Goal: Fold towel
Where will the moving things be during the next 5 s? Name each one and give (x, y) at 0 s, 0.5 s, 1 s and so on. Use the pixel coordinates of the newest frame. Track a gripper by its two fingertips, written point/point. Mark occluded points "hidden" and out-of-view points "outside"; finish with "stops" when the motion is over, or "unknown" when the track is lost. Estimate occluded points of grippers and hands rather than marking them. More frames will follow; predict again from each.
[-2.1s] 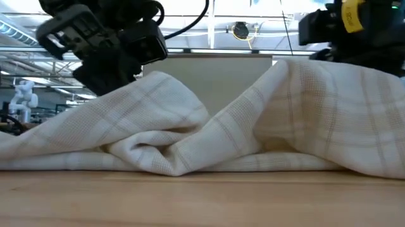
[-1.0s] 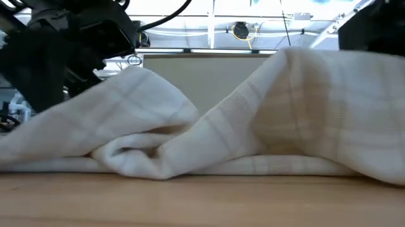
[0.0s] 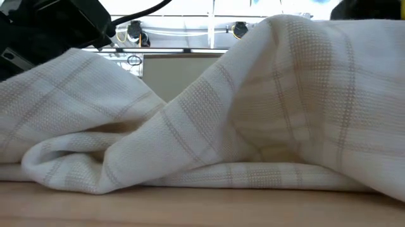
cream plaid towel: (212, 121) (212, 121) (212, 121) (212, 121) (212, 121) (212, 121) (212, 121) (212, 121) (213, 123) (214, 132) (221, 136)
robot's left gripper: (17, 141)/outside (25, 141)/outside (31, 142)/outside (30, 142)/outside (37, 126)/outside (45, 127)/outside (46, 127)/outside (45, 127)/outside (45, 127)/outside (45, 127)/outside (38, 133)/outside
robot's right gripper: (371, 124)/(358, 122) (352, 147)/(341, 143) (342, 150)/(340, 150) (335, 127)/(335, 127) (336, 118)/(335, 118) (339, 141)/(327, 140) (330, 148)/(322, 147) (329, 153)/(328, 153) (323, 121)/(323, 121) (329, 115)/(329, 115) (323, 126)/(321, 124)

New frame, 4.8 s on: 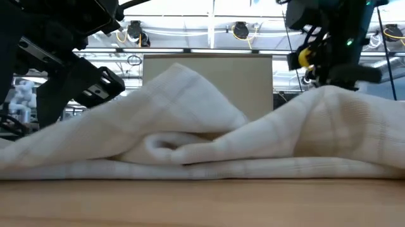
cream plaid towel: (220, 136) (223, 136) (223, 136) (223, 136) (223, 137) (223, 137) (223, 137) (220, 137) (213, 137) (208, 137) (208, 141)
robot's left gripper: (44, 126)/outside (125, 127)/(104, 122) (205, 72)/(198, 61) (225, 96)/(222, 87) (243, 113)/(244, 110) (238, 116)/(238, 116) (231, 124)/(231, 123) (230, 125)/(230, 125) (206, 95)/(206, 95) (106, 95)/(106, 95) (80, 106)/(79, 106)
robot's right gripper: (324, 120)/(324, 120) (328, 121)/(322, 117) (305, 102)/(297, 104) (310, 141)/(300, 138) (311, 158)/(301, 154) (312, 158)/(301, 154) (312, 158)/(300, 153) (311, 157)/(300, 153) (312, 158)/(301, 154) (315, 159)/(303, 154) (320, 158)/(308, 154)

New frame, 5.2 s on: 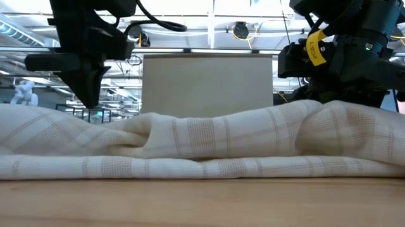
cream plaid towel: (208, 143) (209, 144) (225, 150) (228, 150) (229, 150) (229, 150) (227, 152) (225, 154) (221, 154) stops
robot's left gripper: (92, 105)/(88, 107) (113, 106)/(99, 103) (43, 159)/(4, 153) (35, 181)/outside (42, 180)/outside (43, 181)/outside (47, 176)/(5, 173) (102, 120)/(81, 121) (100, 121)/(79, 122) (90, 130)/(68, 131) (79, 151)/(54, 152)
robot's right gripper: (320, 158)/(308, 153) (334, 160)/(319, 158) outside/(370, 149) (277, 117)/(271, 117) (284, 158)/(277, 154) (288, 141)/(286, 140) (285, 139)/(285, 139) (283, 117)/(283, 117) (278, 127)/(278, 126) (301, 132)/(298, 128) (350, 137)/(344, 132)

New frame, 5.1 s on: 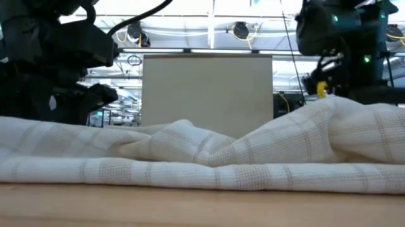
robot's left gripper: (76, 158)/(51, 161) (79, 159)/(55, 162) (80, 159)/(56, 162) (79, 159)/(55, 162) (80, 159)/(55, 162) (93, 135)/(70, 134) (3, 77)/outside outside (22, 173)/outside outside outside
robot's right gripper: (358, 141)/(353, 136) (358, 152)/(353, 148) (363, 140)/(362, 139) (365, 129)/(365, 129) (391, 124)/(381, 120) outside outside outside outside outside outside

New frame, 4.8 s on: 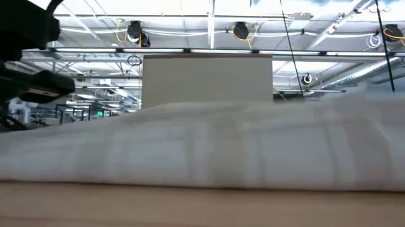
cream plaid towel: (215, 149) (209, 160) (209, 160) (209, 160) (207, 163) (206, 166) (206, 163) (212, 73) (228, 48) (245, 38) (232, 76)
robot's left gripper: outside outside outside outside outside outside outside outside outside outside (81, 1)/(80, 0)

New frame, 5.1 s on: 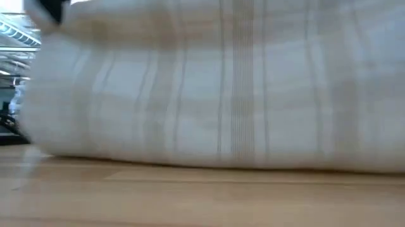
cream plaid towel: (228, 85) (221, 120) (215, 169) (214, 170) (212, 170) (206, 169) stops
robot's left gripper: (63, 22)/(63, 21) outside (20, 50)/outside (55, 155)/(27, 161) (58, 167)/(35, 174) (65, 164)/(47, 172) (82, 152)/(68, 159) (108, 137)/(97, 142) (106, 137)/(96, 142) (67, 154)/(53, 159) (60, 141)/(46, 146)
robot's right gripper: outside outside outside (403, 68)/(378, 78) (333, 153)/(325, 149) (304, 155)/(301, 147) (278, 111)/(278, 109) (271, 55)/(266, 62) (281, 94)/(272, 97) (301, 135)/(292, 133) (328, 158)/(318, 155)

